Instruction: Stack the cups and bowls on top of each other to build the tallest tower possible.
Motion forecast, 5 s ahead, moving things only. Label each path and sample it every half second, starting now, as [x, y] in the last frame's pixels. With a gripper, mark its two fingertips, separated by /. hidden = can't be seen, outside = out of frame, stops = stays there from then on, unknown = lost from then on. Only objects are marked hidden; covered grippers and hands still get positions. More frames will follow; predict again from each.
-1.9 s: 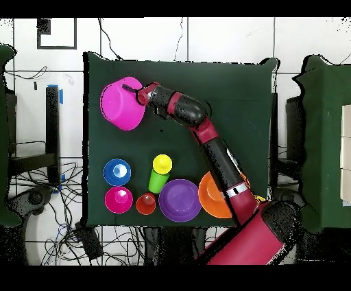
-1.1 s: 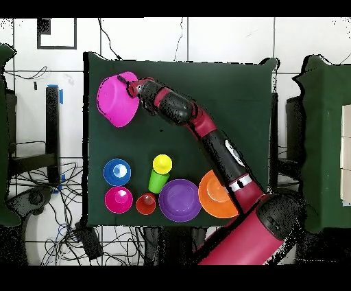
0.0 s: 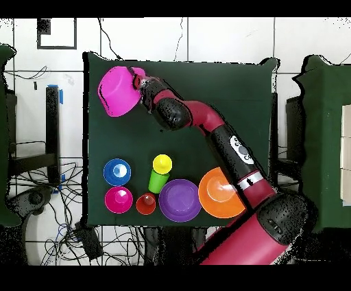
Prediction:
large pink bowl: [121, 91] [134, 95] [137, 96] [128, 110] [124, 113] [119, 115] [117, 117] stops
large orange bowl: [224, 193] [224, 193] [224, 193] [224, 196] [224, 197] [225, 202] stops
gripper: [133, 68]/[141, 70] [145, 74]/[152, 76] [149, 83]/[157, 83] [144, 100]/[152, 94] [143, 103]/[149, 95] [140, 105]/[145, 96] [136, 108]/[139, 98] [134, 95]/[138, 84] [135, 83]/[141, 71] [121, 100]/[130, 90] [100, 116]/[112, 111]

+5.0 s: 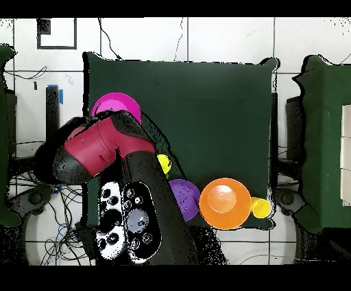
gripper: [101, 116]/[112, 110] [105, 121]/[117, 118] [121, 121]/[121, 121] [123, 123]/[123, 123] [117, 131]/[117, 131] [113, 139]/[113, 139] [108, 142]/[108, 142] [108, 142]/[108, 142] [109, 141]/[109, 141] [102, 140]/[102, 140] [93, 139]/[93, 139]

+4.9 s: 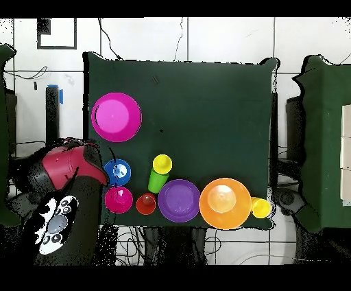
gripper: [94, 139]/[94, 139] [89, 139]/[89, 139] [87, 136]/[87, 136] [82, 131]/[82, 131] [81, 124]/[81, 124] [93, 112]/[93, 112] [107, 106]/[107, 106] [110, 107]/[110, 107] [101, 106]/[101, 106] [82, 105]/[82, 105] [80, 106]/[80, 106]

